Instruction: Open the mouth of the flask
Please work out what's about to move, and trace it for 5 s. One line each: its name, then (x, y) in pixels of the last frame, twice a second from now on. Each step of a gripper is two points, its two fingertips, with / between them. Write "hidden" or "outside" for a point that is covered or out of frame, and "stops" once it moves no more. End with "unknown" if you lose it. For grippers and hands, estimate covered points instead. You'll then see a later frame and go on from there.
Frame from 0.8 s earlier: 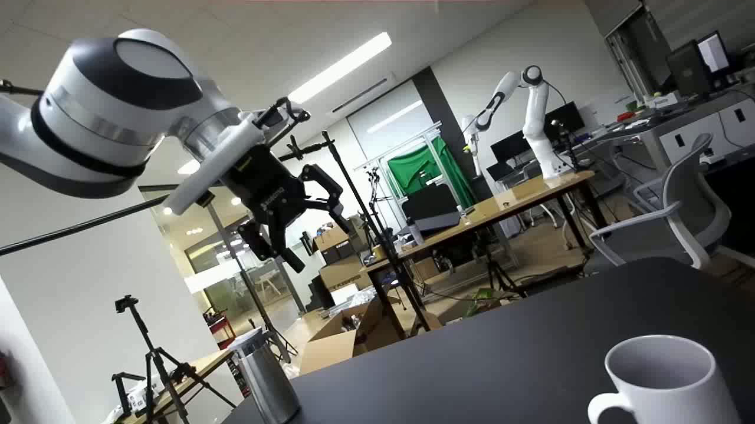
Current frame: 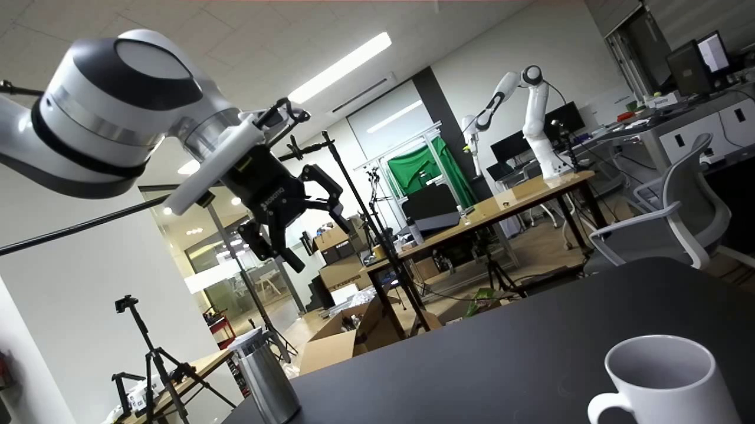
gripper: (348, 233)/(305, 269) (308, 242)/(277, 263) (256, 267)/(246, 273) (244, 288)/(244, 288) (245, 287)/(245, 287) (223, 303)/(222, 303) (211, 325)/(211, 325) (221, 329)/(221, 329) (235, 333)/(235, 333) stops

